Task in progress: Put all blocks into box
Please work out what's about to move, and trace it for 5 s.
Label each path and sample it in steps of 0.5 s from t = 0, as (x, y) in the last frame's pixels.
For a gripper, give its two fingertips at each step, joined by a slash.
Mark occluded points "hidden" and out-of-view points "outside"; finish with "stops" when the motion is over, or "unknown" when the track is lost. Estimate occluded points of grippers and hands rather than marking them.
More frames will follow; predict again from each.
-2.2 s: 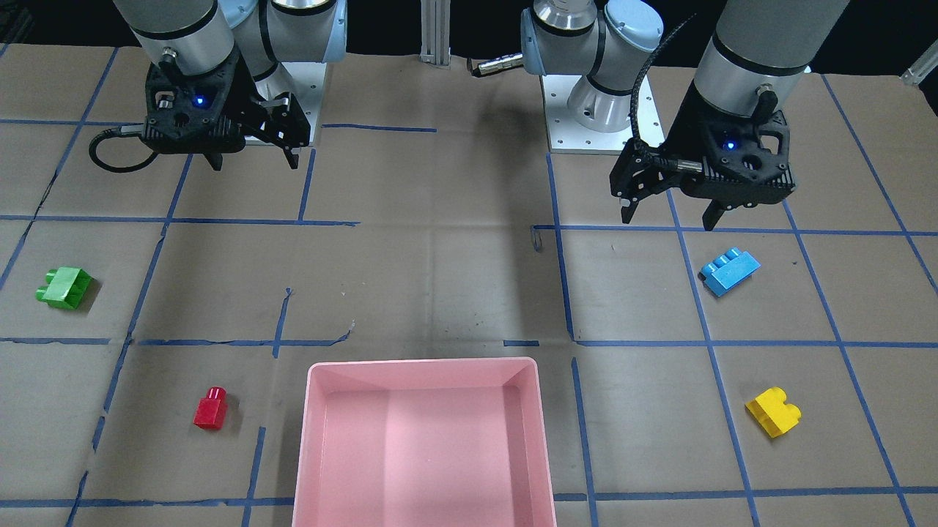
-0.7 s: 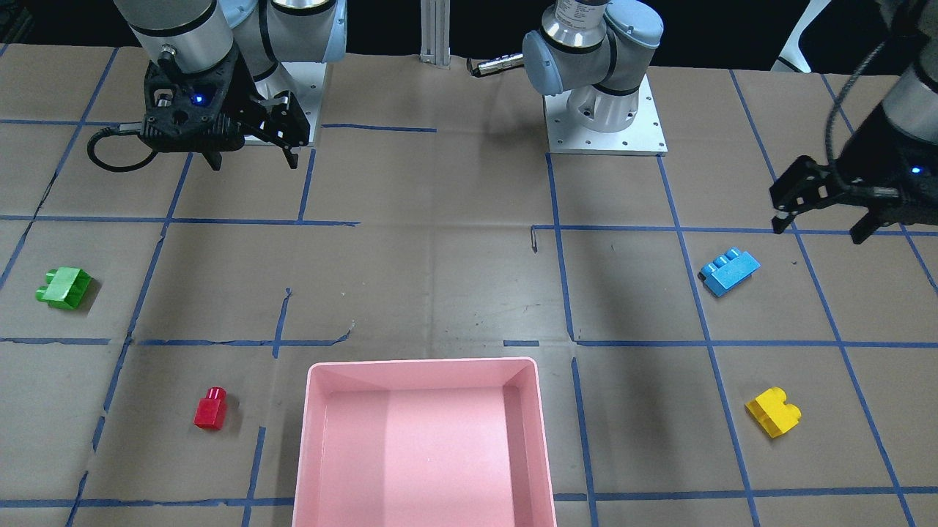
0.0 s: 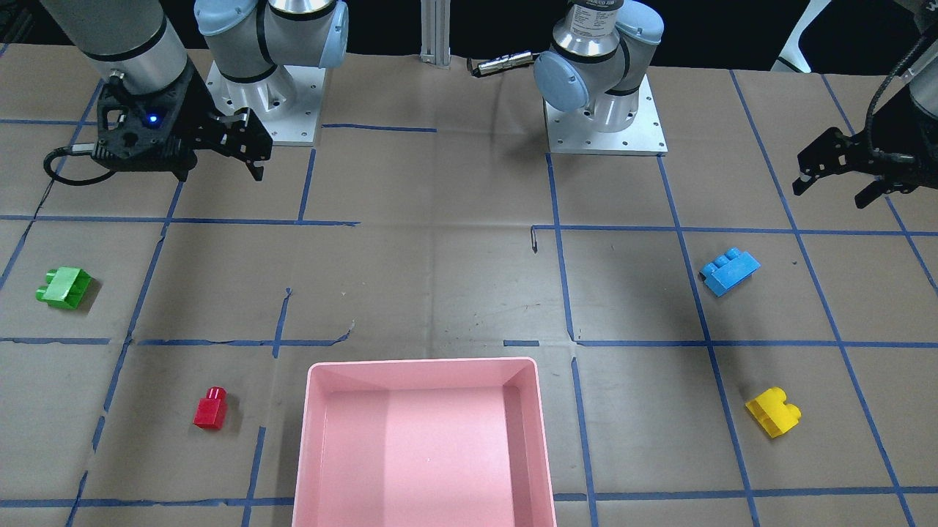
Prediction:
green block: (65, 288) (65, 288) (65, 288) (65, 288) (65, 288) (65, 288) (65, 288) (50, 285) (26, 280) (44, 292) (175, 348)
blue block: (730, 271) (730, 271) (730, 271) (730, 271) (730, 271) (730, 271) (730, 271) (749, 273) (780, 277) (812, 289) (847, 325)
robot's left gripper: (853, 206)/(795, 195) (835, 215)/(779, 197) (817, 231)/(768, 193) (783, 263)/(747, 220) (755, 295)/(722, 256) (741, 296)/(709, 259) (736, 291)/(704, 255) (734, 290)/(705, 258) (748, 289)/(725, 267) (832, 295)/(797, 276) (871, 321)/(827, 308)
robot's right gripper: (254, 176)/(185, 176) (122, 179)/(50, 184) (36, 208)/outside (61, 241)/(1, 240) (61, 272)/(4, 269) (76, 287)/(24, 284) (84, 288)/(32, 285) (89, 288)/(40, 286) (73, 287)/(39, 285) (31, 281)/outside (166, 333)/(115, 354)

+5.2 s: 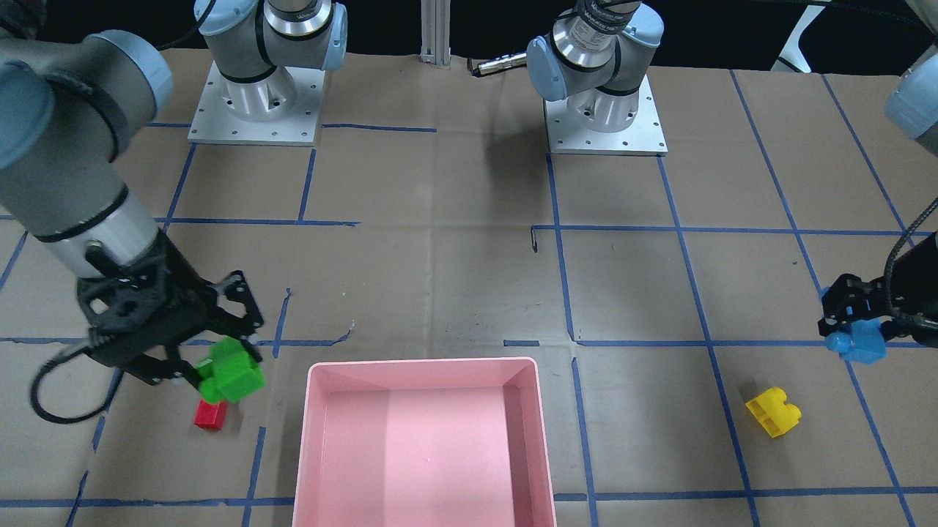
green block: (230, 372) (324, 408) (418, 444) hidden hidden hidden hidden (450, 455) stops
blue block: (862, 340) (778, 392) (694, 444) (618, 467) (546, 474) (475, 481) (480, 483) (489, 484) stops
red block: (211, 408) (211, 408) (211, 408) (211, 408) (211, 408) (211, 408) (211, 408) (211, 408) (200, 408) (188, 408) (207, 414)
robot's left gripper: (865, 341)/(821, 331) (839, 404)/(793, 399) (745, 466)/(699, 469) (604, 473)/(557, 480) (502, 472)/(457, 481) (493, 476)/(446, 483) (546, 437)/(472, 449) (696, 410)/(617, 419) (878, 418)/(811, 438) (932, 425)/(885, 459) (853, 394)/(818, 430)
robot's right gripper: (256, 359)/(208, 386) (424, 402)/(385, 436) (447, 389)/(390, 439) (347, 368)/(279, 410) (176, 360)/(86, 383) (191, 382)/(115, 390) (225, 401)/(161, 400) (235, 406)/(177, 399) (237, 407)/(188, 401) (219, 408)/(198, 406) (189, 399)/(163, 399)

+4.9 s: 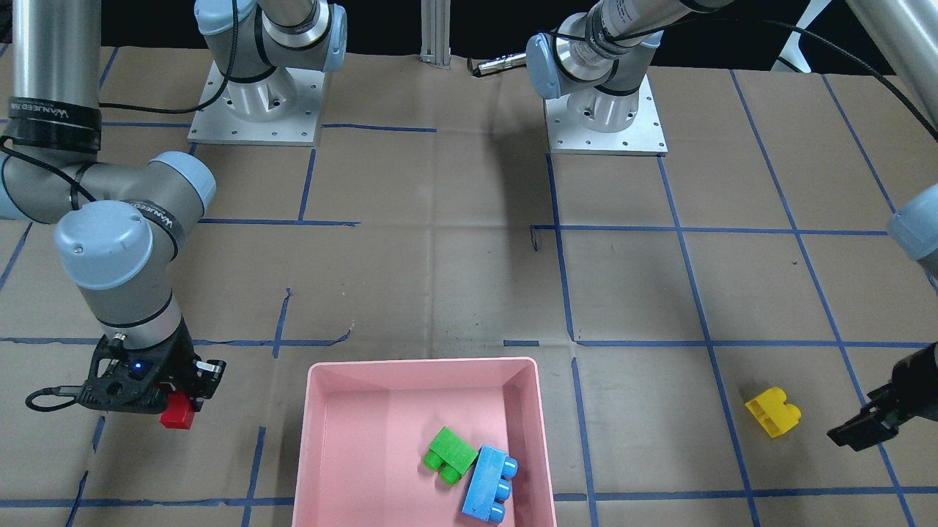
red block: (179, 408) (290, 428) (401, 448) hidden hidden hidden (344, 427) stops
yellow block: (772, 411) (772, 411) (772, 411) (774, 413) (778, 414) (794, 403) (801, 382) (714, 415) (595, 456) (473, 498) (455, 504)
robot's left gripper: (873, 402)/(837, 438) (812, 381)/(781, 416) (797, 388)/(766, 421) (785, 396)/(757, 428) (777, 403)/(757, 424) (802, 393)/(781, 415) (826, 365)/(794, 379) (729, 404)/(684, 404) (564, 465)/(517, 454) (492, 492)/(449, 480) (515, 472)/(450, 456)
robot's right gripper: (199, 404)/(175, 403) (253, 397)/(224, 405) (435, 438)/(412, 454) (453, 444)/(431, 460) (454, 397)/(407, 429) (454, 387)/(398, 424) (419, 330)/(355, 368) (339, 196)/(263, 218) (316, 133)/(242, 141) (316, 124)/(244, 131) (312, 125)/(239, 131)

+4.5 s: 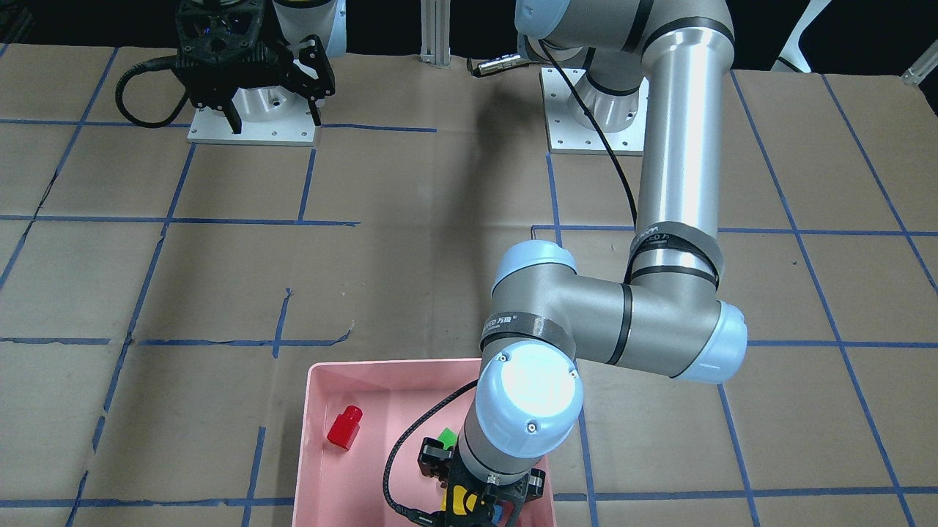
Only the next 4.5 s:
yellow block: (465, 501) (455, 504) (445, 508) stops
robot's left gripper: (492, 492)/(448, 479) (519, 469)/(454, 453) (624, 403)/(546, 396) (682, 284)/(610, 277) (684, 231)/(613, 225) (684, 226)/(612, 220) stops
robot's right gripper: (316, 124)/(244, 131) (311, 125)/(239, 131) (302, 127)/(228, 132) (291, 128)/(215, 132) stops

